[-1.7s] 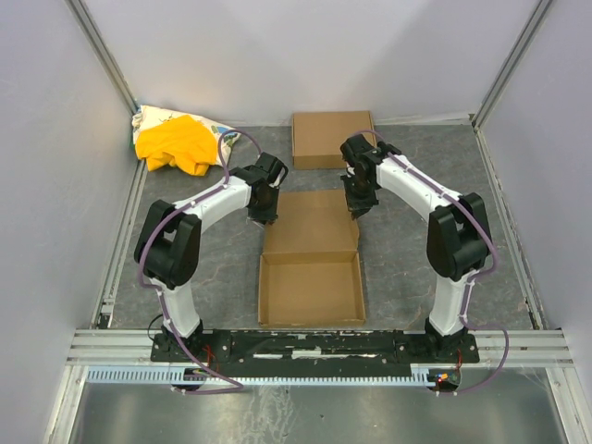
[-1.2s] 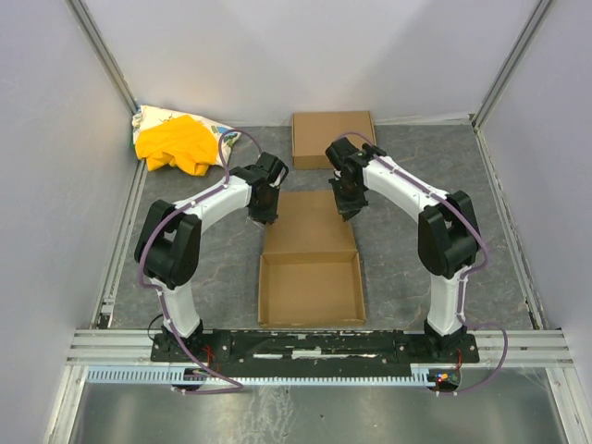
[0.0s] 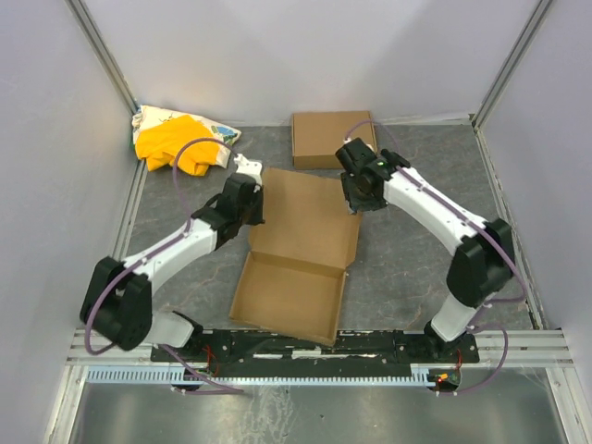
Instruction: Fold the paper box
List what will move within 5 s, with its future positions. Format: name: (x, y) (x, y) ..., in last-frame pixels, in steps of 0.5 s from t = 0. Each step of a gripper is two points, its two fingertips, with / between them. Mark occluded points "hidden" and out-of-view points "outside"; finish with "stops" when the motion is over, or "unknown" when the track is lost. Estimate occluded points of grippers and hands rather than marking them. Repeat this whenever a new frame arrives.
brown cardboard box with hinged lid: (296, 254) (294, 248) (293, 242) (295, 237) (306, 202) (308, 216) (307, 245) (311, 243) (311, 242) (310, 238) (310, 236)
robot's left gripper: (259, 209)/(260, 209) (256, 203)/(257, 203) (254, 200)/(254, 200) (249, 198)/(262, 201) (214, 160)/(245, 164) (238, 130)/(272, 137) (270, 138)/(295, 163) (286, 163)/(302, 195) (298, 177)/(304, 192) (301, 180)/(302, 182) (302, 181)/(303, 183)
robot's right gripper: (356, 211)/(374, 208) (369, 189)/(386, 189) (351, 191)/(358, 191) (357, 183)/(357, 183) (365, 176)/(365, 176) (360, 196)/(360, 196) (363, 198)/(363, 198) (360, 190)/(360, 190) (360, 202)/(360, 202) (363, 202)/(380, 168) (397, 194)/(406, 193)

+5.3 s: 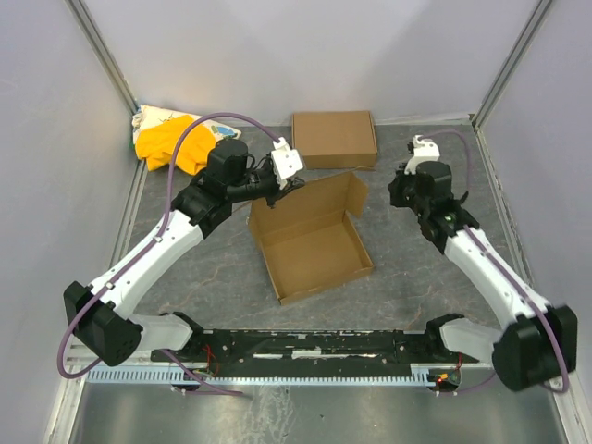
robot's left gripper: (304, 183)/(304, 183) (307, 186)/(307, 186) (309, 190)/(309, 190) (311, 205)/(311, 205) (312, 202)/(312, 202) (313, 197)/(313, 197) (312, 192)/(312, 192) (313, 189)/(313, 189) (313, 190)/(313, 190) (315, 200)/(315, 200) (312, 217)/(312, 217)
robot's right gripper: (390, 185)/(391, 185) (363, 189)/(364, 189) (355, 204)/(357, 204) (358, 220)/(359, 220) (373, 221)/(376, 221) (330, 253)/(339, 246) (285, 262)/(302, 247) (257, 256)/(273, 243) (258, 237)/(270, 229) (277, 236)/(288, 230) (292, 257)/(307, 246)

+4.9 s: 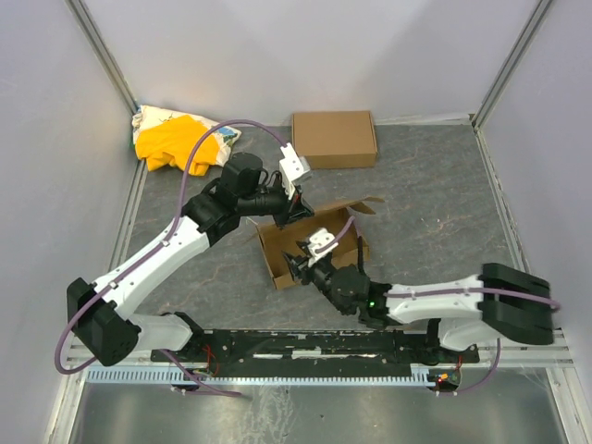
robot's left gripper: (313, 212)/(313, 212) (308, 221)/(308, 221) (307, 213)/(307, 213) (305, 200)/(305, 200) (305, 195)/(305, 195) (305, 195)/(305, 195) (305, 191)/(305, 191) (306, 191)/(306, 191) (308, 191)/(308, 191) (309, 204)/(309, 204) (305, 221)/(306, 222)
robot's right gripper: (282, 252)/(297, 242) (346, 249)/(363, 241) (385, 234)/(398, 232) (372, 214)/(394, 212) (351, 224)/(369, 217) (344, 209)/(357, 203) (348, 206)/(353, 204) (347, 207)/(350, 205) (344, 209)/(347, 208) (348, 222)/(358, 218) (366, 241)/(384, 234)

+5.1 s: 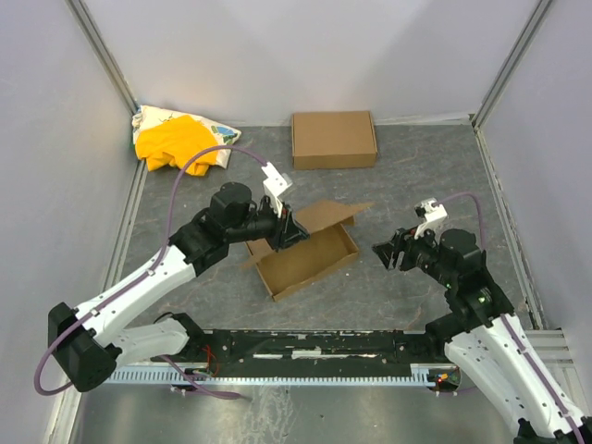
brown cardboard box with hinged lid: (304, 246) (311, 253) (311, 253) (311, 253) (321, 238) (318, 229) stops
robot's left gripper: (306, 231)/(310, 235) (288, 251)/(297, 260) (249, 264)/(262, 260) (240, 279)/(253, 272) (257, 242)/(271, 238) (261, 191)/(276, 189) (231, 210)/(260, 210) (244, 224)/(272, 228) (248, 231)/(276, 238) (252, 232)/(279, 242) (253, 239)/(278, 249)
robot's right gripper: (372, 245)/(390, 239) (364, 218)/(384, 215) (362, 205)/(380, 207) (366, 221)/(378, 224) (365, 227)/(378, 229) (370, 224)/(388, 226) (368, 221)/(391, 226) (362, 252)/(389, 255) (364, 252)/(394, 252) (357, 254)/(386, 253) (352, 255)/(381, 253)

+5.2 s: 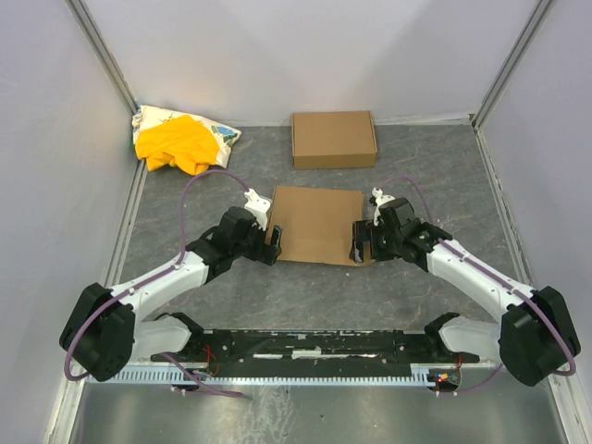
brown cardboard box with hinged lid: (316, 227) (317, 227) (318, 229) (324, 232) (326, 233) (327, 233) (327, 232) (328, 232) (328, 233) (327, 236) (327, 238)
robot's left gripper: (255, 240)/(280, 250) (262, 243)/(285, 254) (262, 243)/(281, 253) (269, 241)/(283, 249) (268, 241)/(283, 248) (269, 240)/(283, 248) (270, 243)/(284, 251) (276, 243)/(289, 251) (278, 240)/(290, 246) (276, 245)/(287, 251) (275, 244)/(286, 250)
robot's right gripper: (350, 256)/(379, 253) (345, 258)/(373, 255) (345, 259)/(368, 256) (346, 260)/(372, 258) (360, 252)/(390, 249) (353, 273)/(382, 270) (348, 269)/(378, 266) (345, 271)/(374, 267) (346, 270)/(376, 267) (345, 274)/(374, 271) (346, 275)/(375, 271)

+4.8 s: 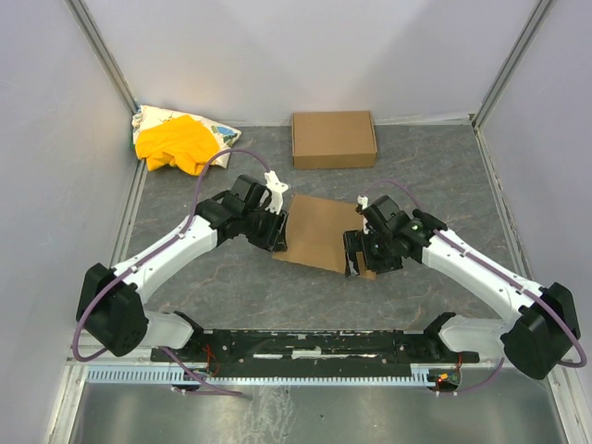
robot's left gripper: (276, 244)/(287, 249) (275, 247)/(286, 252) (276, 248)/(286, 253) (274, 254)/(286, 259) (271, 252)/(283, 257) (260, 236)/(273, 241) (247, 223)/(264, 228) (233, 223)/(254, 226) (234, 224)/(255, 226) (235, 225)/(256, 228) (250, 227)/(270, 231)
robot's right gripper: (345, 276)/(375, 272) (347, 279)/(375, 275) (344, 292)/(372, 288) (343, 290)/(372, 286) (346, 280)/(376, 276) (356, 268)/(387, 261) (330, 280)/(356, 253) (318, 279)/(334, 250) (317, 287)/(329, 260) (327, 262)/(328, 262) (328, 263)/(328, 263)

